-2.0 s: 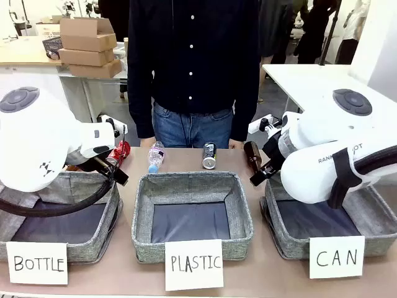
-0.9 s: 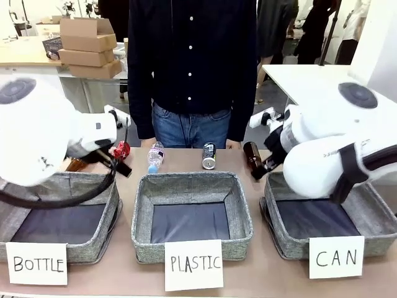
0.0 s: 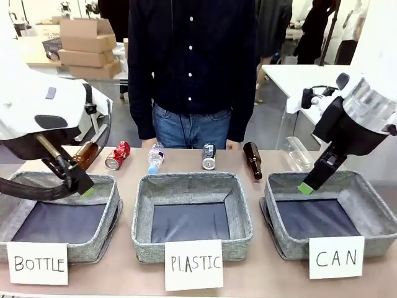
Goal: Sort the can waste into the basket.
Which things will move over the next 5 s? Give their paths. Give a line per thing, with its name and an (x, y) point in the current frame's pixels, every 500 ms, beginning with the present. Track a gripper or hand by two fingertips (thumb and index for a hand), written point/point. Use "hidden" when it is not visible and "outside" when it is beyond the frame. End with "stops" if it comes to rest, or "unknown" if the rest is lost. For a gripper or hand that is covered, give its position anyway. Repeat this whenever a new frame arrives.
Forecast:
small plastic bottle with pink label: (156, 157) (156, 157) (156, 157) (161, 124) (173, 42) (176, 51) (172, 122) (168, 193) (166, 222) stops
hand on the left: (154, 149)/(151, 155) (154, 148)/(150, 154) (159, 139)/(152, 145) (168, 105)/(157, 110) (185, 35)/(168, 33) (188, 47)/(170, 46) (183, 112)/(167, 120) (179, 177)/(163, 194) (169, 182)/(158, 197) (156, 147)/(151, 153) (146, 148)/(142, 154)
hand on the right: (227, 150)/(231, 156) (227, 150)/(231, 155) (228, 149)/(232, 154) (227, 148)/(232, 154) (228, 148)/(232, 153) (228, 148)/(232, 152) (229, 147)/(233, 151) (229, 147)/(234, 150) (227, 147)/(231, 150) (223, 147)/(227, 151) (220, 148)/(224, 153)
robot's left gripper: (87, 192)/(62, 166) (77, 153)/(68, 149) (7, 91)/(29, 124) (31, 97)/(43, 130) (16, 92)/(33, 127) stops
robot's right gripper: (323, 168)/(304, 189) (321, 162)/(313, 159) (337, 132)/(354, 100) (335, 134)/(351, 100) (330, 137)/(341, 104) (273, 120)/(253, 104) (274, 117)/(254, 99) (275, 119)/(255, 102) (275, 119)/(255, 102) (264, 122)/(242, 108) (229, 152)/(205, 147)

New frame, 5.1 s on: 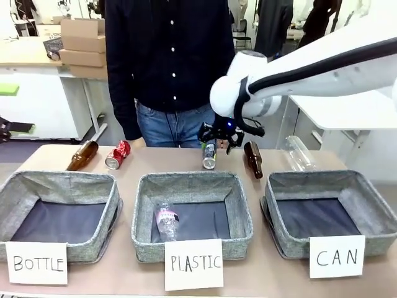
black Pepsi can: (209, 155) (209, 155) (209, 155) (210, 156) (213, 142) (259, 147) (322, 166) (327, 187) (308, 226) (311, 224) (313, 223)
brown glass bottle: (81, 158) (81, 158) (81, 158) (81, 158) (95, 108) hidden hidden (127, 59) (47, 211) (55, 219) (60, 223)
hand on the left: (145, 148)/(140, 154) (146, 148)/(142, 154) (131, 146)/(123, 150) (89, 149)/(69, 149) (105, 112)/(84, 110) (139, 51)/(123, 50) (169, 4)/(160, 2) (126, 58)/(110, 48) (67, 194)/(41, 196) (129, 157)/(116, 161) (163, 137)/(157, 143)
hand on the right: (219, 148)/(223, 153) (218, 148)/(222, 153) outside (229, 148)/(233, 153) (226, 148)/(230, 153) (224, 149)/(229, 153) (225, 149)/(229, 153) (225, 149)/(229, 153) (226, 147)/(231, 150) (222, 147)/(226, 151) (219, 147)/(223, 151)
robot's right gripper: (226, 154)/(203, 150) (221, 156)/(198, 155) (212, 161)/(207, 161) (210, 160)/(209, 160) (215, 154)/(206, 153) (251, 133)/(241, 131) (330, 178)/(321, 174) (345, 182)/(323, 174) (342, 174)/(319, 165) (324, 144)/(309, 121) (320, 112)/(319, 74)

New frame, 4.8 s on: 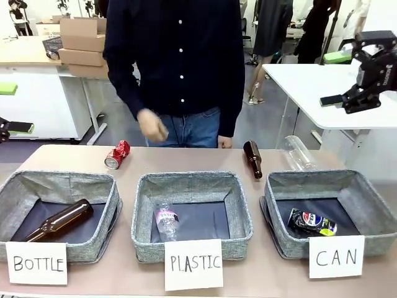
large clear plastic bottle: (300, 156) (300, 156) (300, 156) (300, 156) (300, 156) (299, 156) (256, 93) (203, 16) (197, 1) (190, 159) (192, 209)
hand on the left: (167, 135)/(161, 140) (157, 141)/(152, 146) (147, 147)/(142, 152) (148, 148)/(144, 153) (155, 147)/(151, 153) (157, 147)/(153, 153) (156, 147)/(152, 153) (155, 148)/(150, 154) (154, 148)/(150, 154) (151, 147)/(146, 152) (147, 147)/(142, 152)
hand on the right: (220, 147)/(224, 151) (218, 147)/(222, 151) (216, 147)/(221, 150) (244, 143)/(250, 146) (282, 144)/(301, 144) (285, 150)/(306, 149) (252, 91)/(266, 91) (212, 17)/(219, 15) (207, 2)/(213, 0) (190, 144)/(206, 157) (195, 166)/(214, 179)
robot's left gripper: (18, 92)/(34, 126) (18, 92)/(34, 126) (18, 92)/(34, 126) (18, 92)/(34, 126) (69, 92)/(59, 114) (94, 125)/(70, 131) (95, 124)/(71, 130) (117, 147)/(95, 149) (133, 158)/(113, 158) (128, 160)/(122, 160) (123, 159)/(122, 159)
robot's right gripper: (321, 103)/(324, 62) (320, 122)/(315, 88) stops

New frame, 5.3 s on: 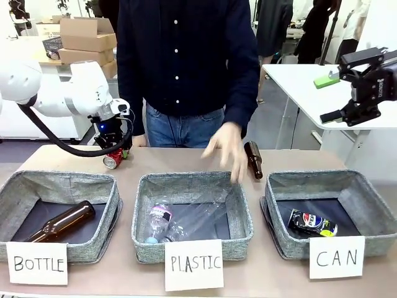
black Pepsi can: (313, 223) (313, 223) (313, 223) (313, 223) (313, 223) (313, 223) (313, 223) (313, 223) (313, 220) (318, 211) (318, 210)
crushed red can: (115, 154) (101, 137) (55, 168) (82, 165) (135, 154) (206, 166) (277, 177) (311, 197) (320, 218) (328, 230) (328, 230)
hand on the left: (145, 147)/(140, 153) (144, 148)/(139, 154) (140, 148)/(135, 154) (137, 147)/(133, 153) (136, 147)/(131, 153) outside outside outside (153, 149)/(148, 155) outside (154, 148)/(150, 154)
hand on the right: (203, 156)/(223, 166) (219, 141)/(225, 146) (214, 146)/(218, 149) (213, 146)/(218, 149) (214, 145)/(219, 148) outside outside outside outside outside outside
robot's left gripper: (126, 158)/(117, 158) (116, 139)/(106, 140) (68, 171)/(62, 172) (71, 170)/(66, 172) (169, 160)/(165, 155) (303, 193)/(293, 184) (315, 194)/(305, 185) (352, 197)/(337, 182) (346, 194)/(329, 177) (314, 188)/(291, 173) (249, 131)/(219, 136)
robot's right gripper: (321, 120)/(316, 86) (321, 120)/(316, 85) (321, 120)/(316, 85) (321, 120)/(316, 85) (388, 105)/(374, 80) outside outside outside outside outside outside

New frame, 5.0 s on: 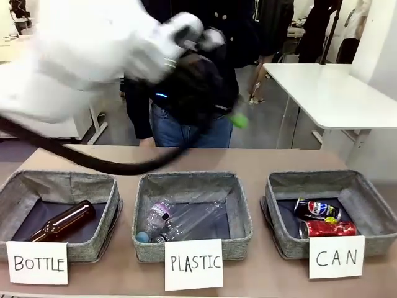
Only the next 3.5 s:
brown glass bottle: (62, 223) (62, 223) (62, 223) (62, 223) (62, 223) (56, 221) (47, 218) (45, 218)
dark brown glass bottle: hidden hidden hidden hidden (88, 155) (86, 183) (83, 222) (82, 222)
hand on the left: (154, 148)/(150, 154) (158, 86)/(153, 90) (162, 25)/(157, 26) (154, 0)/(148, 0) (116, 92)/(96, 88) (94, 184)/(65, 181) (97, 210)/(74, 212) (157, 139)/(151, 141)
hand on the right: outside outside outside (212, 58)/(216, 64) (222, 133)/(223, 140) (227, 143)/(229, 147) (225, 142)/(227, 145) (221, 146)/(225, 150)
robot's left gripper: (249, 131)/(219, 136) (122, 91)/(106, 119) (25, 29)/(47, 77) (50, 34)/(62, 79) (46, 33)/(59, 79) stops
robot's right gripper: outside (366, 122)/(364, 82) (363, 124)/(363, 80) stops

